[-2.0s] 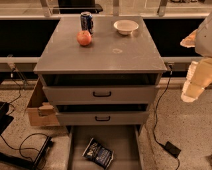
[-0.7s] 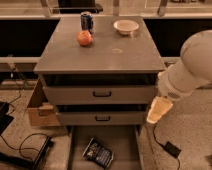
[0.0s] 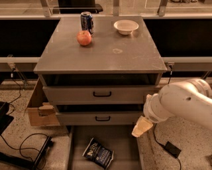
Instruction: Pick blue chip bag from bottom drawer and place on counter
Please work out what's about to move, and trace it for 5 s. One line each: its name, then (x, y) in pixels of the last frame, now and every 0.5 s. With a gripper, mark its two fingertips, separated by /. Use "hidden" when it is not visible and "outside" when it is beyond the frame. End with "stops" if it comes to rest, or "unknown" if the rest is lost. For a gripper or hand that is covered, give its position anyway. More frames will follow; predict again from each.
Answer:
robot gripper: (134, 135)/(147, 97) (132, 131)/(146, 93) (128, 134)/(141, 97) (125, 139)/(137, 104) (125, 141)/(137, 107) (118, 149)/(130, 116) (112, 157)/(123, 126) (111, 159)/(122, 128) (109, 162)/(119, 133) (107, 167)/(118, 141) (104, 169)/(116, 146)

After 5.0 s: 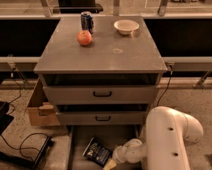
blue chip bag: (99, 154) (99, 154) (99, 154) (97, 158) (97, 159) (97, 159) (99, 159) (103, 159) (110, 152) (115, 146) (115, 143)
robot gripper: (104, 169)/(116, 146) (100, 167)/(111, 145) (96, 162)/(105, 145) (96, 159)/(102, 149) (97, 157)/(100, 152) (97, 157)/(100, 152) (98, 157)/(101, 153) (104, 155)/(106, 151) (111, 149)/(113, 145) (116, 143)/(119, 139) (117, 139)/(119, 135)

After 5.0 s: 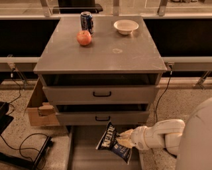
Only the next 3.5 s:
blue chip bag: (115, 143) (122, 121) (133, 101) (138, 77) (140, 46) (139, 30) (133, 32) (131, 34)
robot gripper: (117, 139)/(119, 135) (125, 117)/(128, 113) (136, 98)/(140, 92) (140, 73)/(143, 66) (141, 42)/(144, 35) (140, 25)/(143, 19) (134, 27)/(138, 22) (133, 29)/(136, 24)

